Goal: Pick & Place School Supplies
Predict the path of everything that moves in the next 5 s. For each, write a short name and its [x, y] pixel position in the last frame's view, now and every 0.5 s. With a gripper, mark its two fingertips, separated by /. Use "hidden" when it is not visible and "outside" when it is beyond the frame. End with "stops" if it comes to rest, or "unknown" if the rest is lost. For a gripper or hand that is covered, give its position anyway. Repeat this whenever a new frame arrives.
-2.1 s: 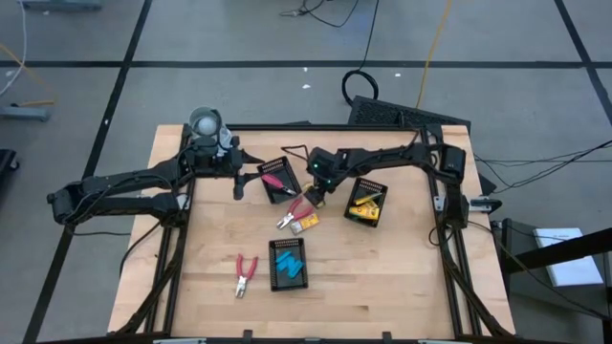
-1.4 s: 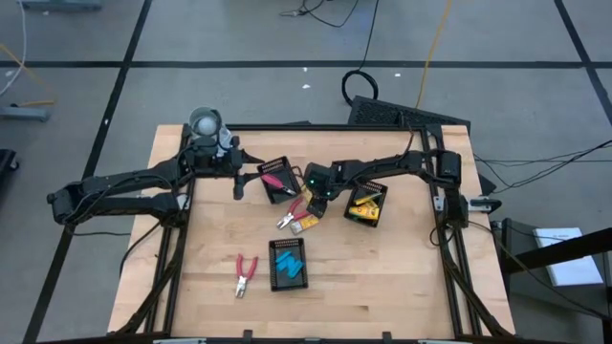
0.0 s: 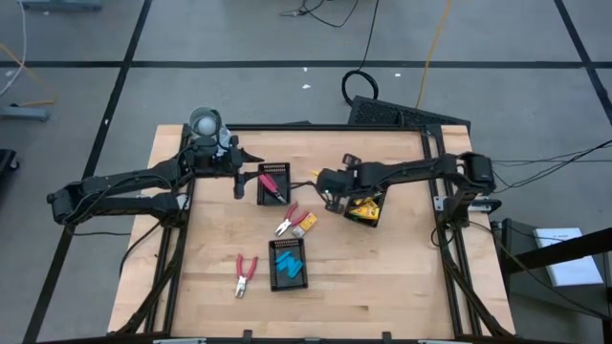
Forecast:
pink-handled pliers: [245, 275] [245, 275] [245, 275] [245, 275] [245, 275] [245, 275] [245, 275] [245, 275] [243, 276] [241, 272] [246, 253]
slim yellow utility knife: [324, 179] [356, 186] [362, 199] [362, 203] hidden [364, 204] stops
robot's left gripper: [264, 160]/[266, 171] [264, 160]/[266, 171] [264, 160]/[266, 171] [264, 161]/[266, 172] [263, 181]/[263, 191] [246, 225]/[247, 235] [242, 265]/[244, 273] [238, 261]/[244, 268] [237, 265]/[244, 271] [243, 265]/[244, 266] [248, 251]/[249, 253]
robot's right gripper: [335, 181]/[335, 179] [365, 191]/[366, 190] [371, 205]/[372, 204] [366, 208]/[372, 198] [351, 195]/[358, 181] [350, 214]/[355, 200] [352, 242]/[355, 227] [358, 255]/[359, 238] stops

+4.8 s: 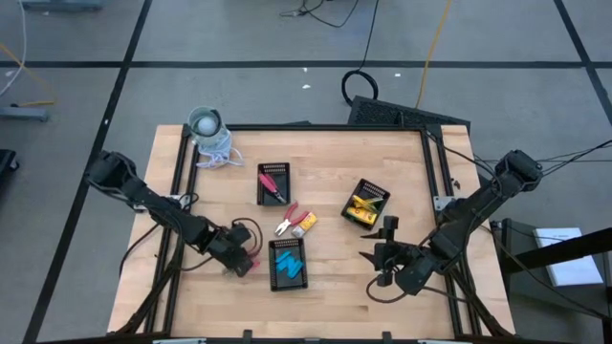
pink-handled pliers: [242, 265] [252, 236] [262, 208] [268, 191] [269, 192] [269, 192] [268, 190] [268, 187] [273, 186] stops
robot's left gripper: [249, 256]/[250, 258] [247, 236]/[248, 238] [265, 188]/[266, 190] [276, 179]/[276, 181] [280, 184]/[279, 186] [279, 185]/[277, 186] [278, 188]/[277, 189] [276, 185]/[275, 185] [285, 181]/[281, 184] [286, 165]/[282, 169] [277, 188]/[275, 194]
robot's right gripper: [359, 251]/[360, 237] [358, 250]/[360, 236] [357, 247]/[359, 234] [356, 248]/[358, 234] [356, 248]/[358, 234] [356, 248]/[358, 234] [355, 248]/[357, 234] [354, 245]/[356, 231] [354, 246]/[356, 232] [354, 246]/[356, 232] [342, 248]/[341, 235]

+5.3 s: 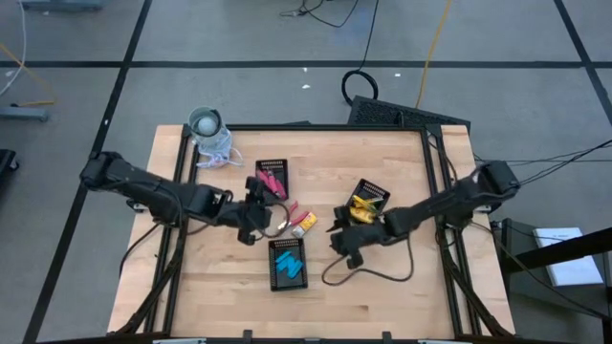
yellow pack with white end: [305, 225] [305, 225] [305, 225] [305, 225] [307, 222] [310, 218] [316, 213] [343, 198] [368, 196] [371, 197] hidden
robot's left gripper: [274, 204]/[273, 210] [274, 205]/[274, 211] [269, 200]/[270, 206] [264, 194]/[265, 200] [263, 194]/[265, 201] [263, 194]/[265, 201] [264, 196]/[265, 203] [265, 198]/[266, 205] stops
robot's right gripper: [329, 245]/[326, 232] [314, 233]/[309, 218] [311, 230]/[304, 215] [310, 229]/[305, 216] [310, 217]/[308, 214] [311, 219]/[311, 218] [312, 211]/[311, 210] [344, 195]/[343, 194] [373, 191]/[373, 190] [379, 191]/[379, 189] [370, 196]/[371, 192]

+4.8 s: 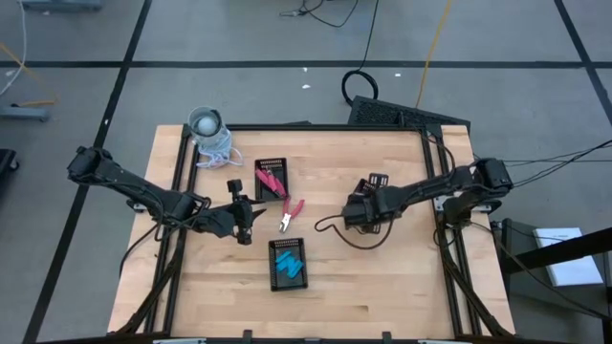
robot's left gripper: [266, 202]/[267, 209] [266, 202]/[267, 209] [266, 201]/[267, 208] [273, 199]/[274, 206] [278, 199]/[279, 205] [278, 196]/[279, 203] [278, 192]/[279, 198] [281, 191]/[281, 198] stops
robot's right gripper: [371, 196]/[372, 194] [370, 197]/[370, 191] [366, 195]/[369, 180] [325, 229]/[324, 212] [317, 226]/[312, 211] [306, 218]/[300, 204] [302, 216]/[295, 202] [302, 213]/[296, 200] [302, 213]/[296, 201] [300, 209]/[298, 205] [303, 213]/[302, 211]

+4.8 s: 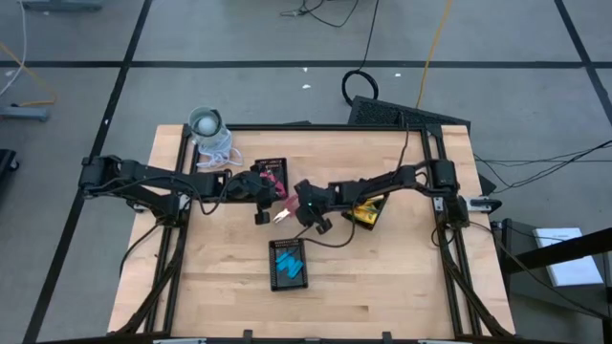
pink-handled pliers: [290, 208] [289, 198] [288, 187] [283, 184] [279, 180] [280, 176] [278, 176] [274, 173] [272, 169] [275, 163] [278, 156]
robot's left gripper: [282, 190]/[283, 197] [282, 188]/[283, 195] [283, 183]/[283, 190] [280, 176]/[282, 186] [286, 174]/[288, 185] [293, 169]/[294, 175] [291, 171]/[291, 176] [284, 167]/[285, 172] [280, 163]/[281, 166] [280, 163]/[282, 166] [283, 145]/[285, 149]
robot's right gripper: [302, 210]/[301, 209] [304, 214]/[304, 213] [301, 188]/[300, 187] [296, 184]/[295, 183] [292, 181]/[292, 180] [293, 183]/[293, 182] [292, 183]/[291, 180] [299, 184]/[297, 170] [318, 194]/[318, 180] [330, 205]/[331, 190] [331, 206]/[332, 192]

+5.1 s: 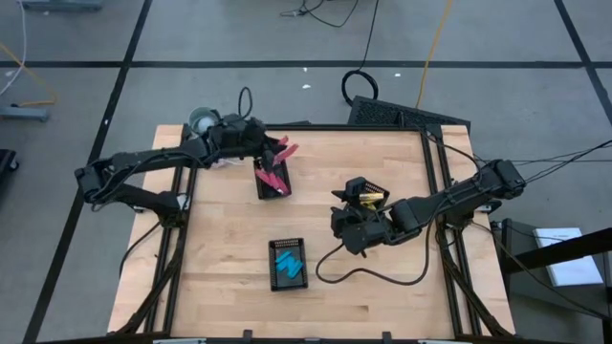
pink-handled pliers: [278, 155] [271, 162] [270, 164] [268, 169] stops
robot's left gripper: [284, 142]/[286, 145] [271, 147]/[273, 148] [270, 151]/[272, 152] [268, 156]/[270, 157] [268, 159]/[271, 160] [269, 161]/[274, 163] [270, 160]/[276, 163] [266, 145]/[273, 149] [271, 136]/[280, 143] [266, 173]/[270, 186] [247, 207]/[246, 221]
robot's right gripper: [331, 206]/[332, 192] [335, 213]/[336, 198] [335, 213]/[336, 199] [335, 213]/[336, 199] [335, 213]/[336, 199] [334, 213]/[335, 199] [334, 214]/[335, 199] [333, 217]/[334, 202] [333, 217]/[334, 202] [337, 230]/[336, 214] [365, 233]/[364, 216]

